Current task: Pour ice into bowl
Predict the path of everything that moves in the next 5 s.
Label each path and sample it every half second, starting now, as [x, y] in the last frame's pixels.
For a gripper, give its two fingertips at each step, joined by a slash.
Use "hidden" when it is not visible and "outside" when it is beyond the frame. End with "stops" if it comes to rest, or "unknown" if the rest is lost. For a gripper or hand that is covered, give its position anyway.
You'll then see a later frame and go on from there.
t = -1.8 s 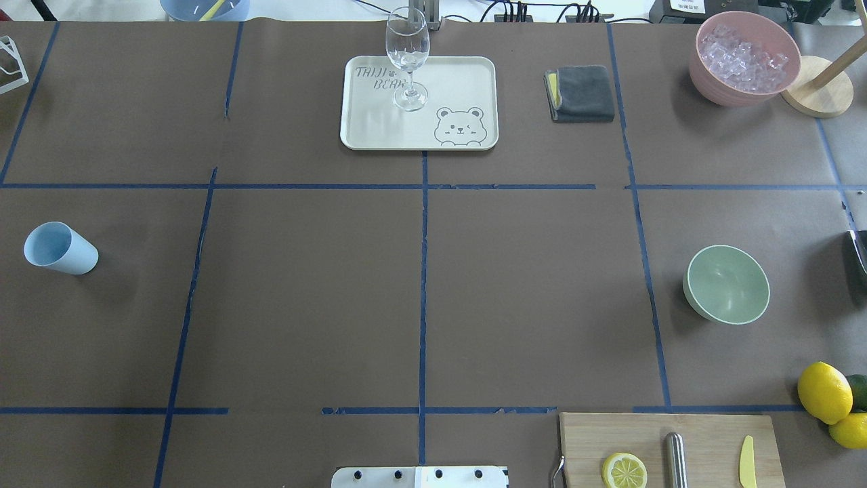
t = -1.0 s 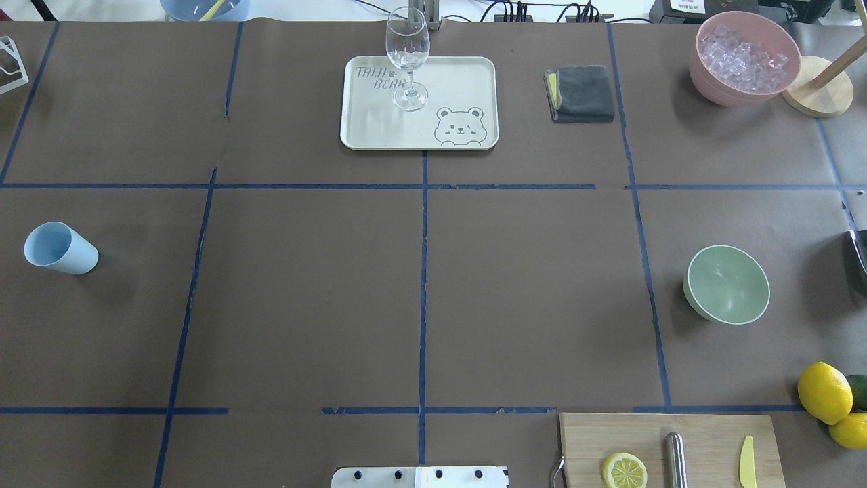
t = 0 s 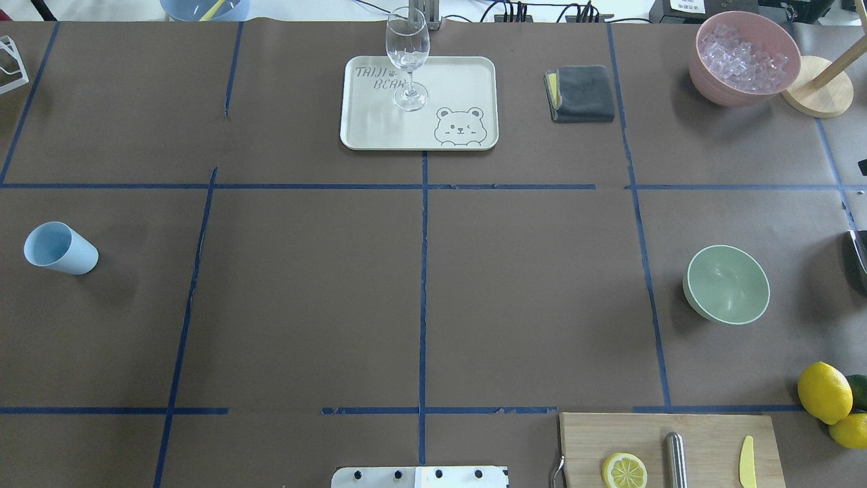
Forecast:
green bowl: [726, 285] [726, 285] [726, 285] [726, 285] [714, 278] [695, 268] [586, 253] [429, 238] [323, 241] [302, 254] [306, 255]
robot's right gripper: [857, 170]/outside [767, 216]/[802, 197] [747, 260]/[780, 239] [740, 275]/[771, 254] [743, 271]/[753, 263] [730, 262]/[731, 261] [608, 236]/[610, 236] [456, 238]/[459, 238] [350, 243]/[352, 243] [340, 258]/[342, 258] [328, 238]/[353, 238]

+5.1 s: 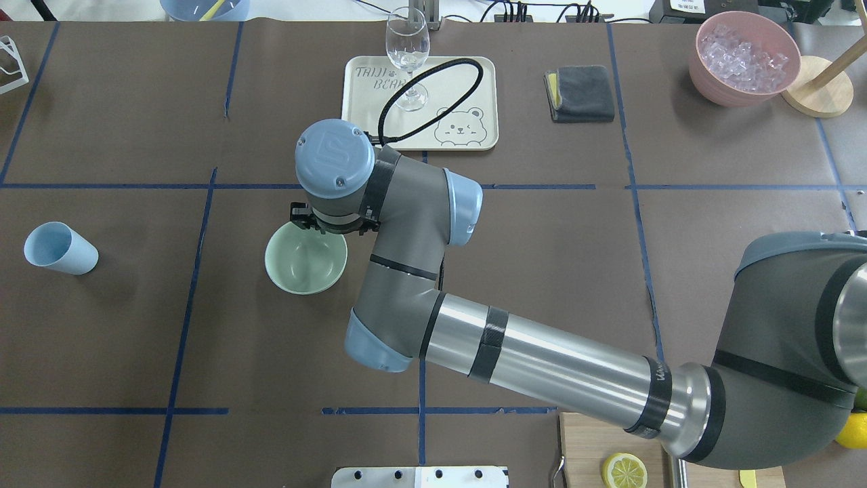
robot's left gripper: outside outside outside outside outside outside/[7, 203] outside/[38, 244] [6, 255]/[59, 257] [21, 252]/[74, 253] [42, 252]/[93, 253] [43, 254]/[94, 255]
robot's right gripper: [328, 229]/[358, 230] [408, 155]/[460, 151] [598, 101]/[643, 88] [802, 100]/[842, 75] outside outside outside stops

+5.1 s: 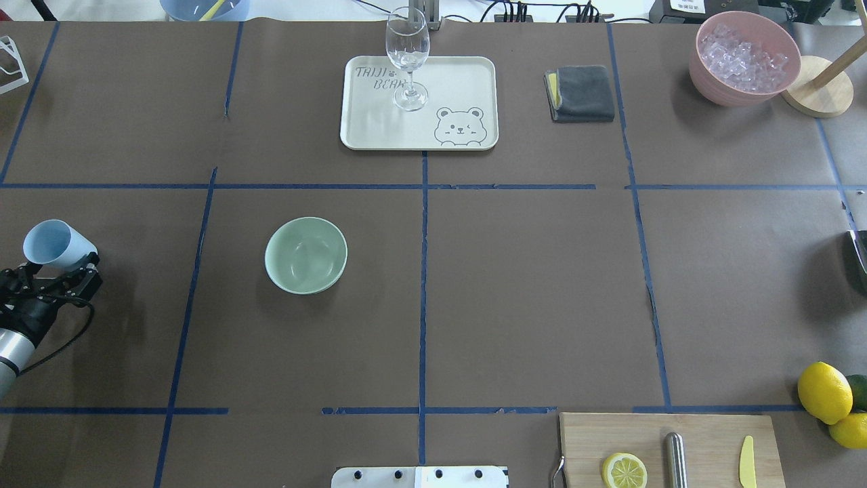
light blue cup: [60, 247] [62, 242] [62, 240] [89, 225] [151, 217] [187, 213] [219, 212] [244, 206] [252, 201] stops
ice cubes: hidden hidden hidden hidden hidden [194, 217] [216, 211] [240, 209] hidden hidden [325, 277]
robot's left gripper: [45, 254]/[95, 255] [56, 249]/[92, 250] [58, 244]/[93, 245] [78, 230]/[117, 239] [157, 219]/[192, 233] [176, 206]/[211, 228] [194, 197]/[224, 224] [224, 188]/[244, 216] [235, 179]/[244, 206] [243, 184]/[245, 208] [250, 186]/[246, 208]

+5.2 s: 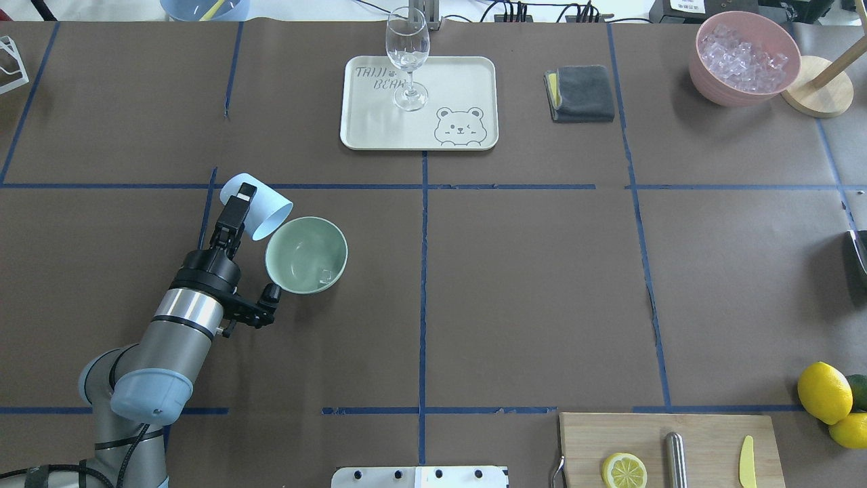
light blue cup: [256, 206] [254, 207] [251, 207] [249, 205] [257, 203] [272, 213] [261, 220] [217, 226] [166, 229] [111, 230] [65, 232]
ice cubes: [325, 277] [313, 263] stops
robot's left gripper: [250, 187]/[244, 208] [249, 188]/[241, 208] [246, 187]/[236, 206] [244, 186]/[235, 205] [238, 181]/[252, 206] [257, 197]/[290, 225] [260, 211]/[296, 235] [224, 228]/[258, 240] [136, 235]/[169, 241] [76, 236]/[110, 239] [59, 240]/[95, 243]

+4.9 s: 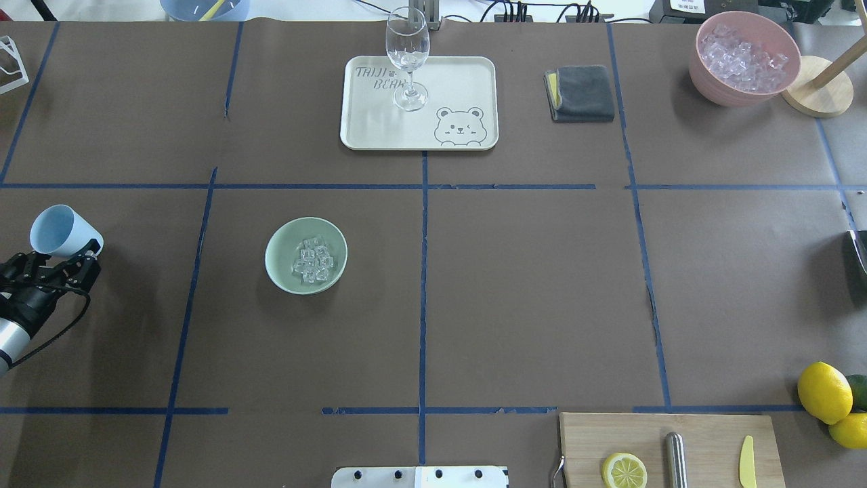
robot's left gripper: [60, 239]/[96, 242] [60, 241]/[96, 244] [55, 243]/[98, 246] [44, 242]/[95, 247] [16, 215]/[70, 225] outside/[22, 178] outside outside outside outside outside
robot's right gripper: outside outside outside outside outside outside outside outside [844, 168]/outside [706, 162]/[741, 147] [513, 187]/[560, 180]

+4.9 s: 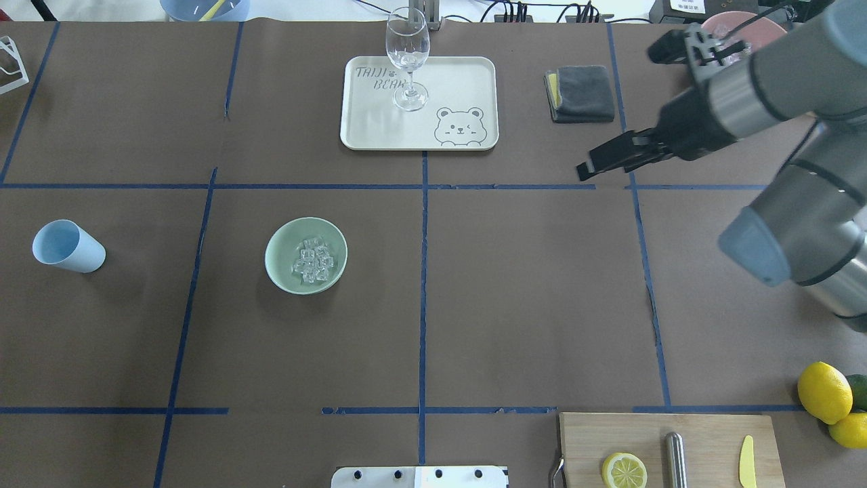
green bowl: [306, 255] [306, 255] [306, 255] [306, 255] [297, 259] [285, 252] [335, 223] [508, 168] [648, 201] [727, 247] [734, 254]
ice cubes: [313, 262] [313, 262] [313, 262] [313, 262] [302, 268] [289, 264] [337, 235] [501, 183] [636, 211] [714, 255] [721, 261]
robot's right gripper: [540, 182]/[584, 175] [393, 222]/[448, 216] [324, 242]/[376, 238] [328, 260]/[367, 257] [335, 262]/[340, 261] [326, 251]/[329, 251] [411, 207]/[414, 207] [539, 165]/[541, 164] [681, 191]/[683, 190] [744, 234]/[746, 233] [752, 242]/[754, 242]

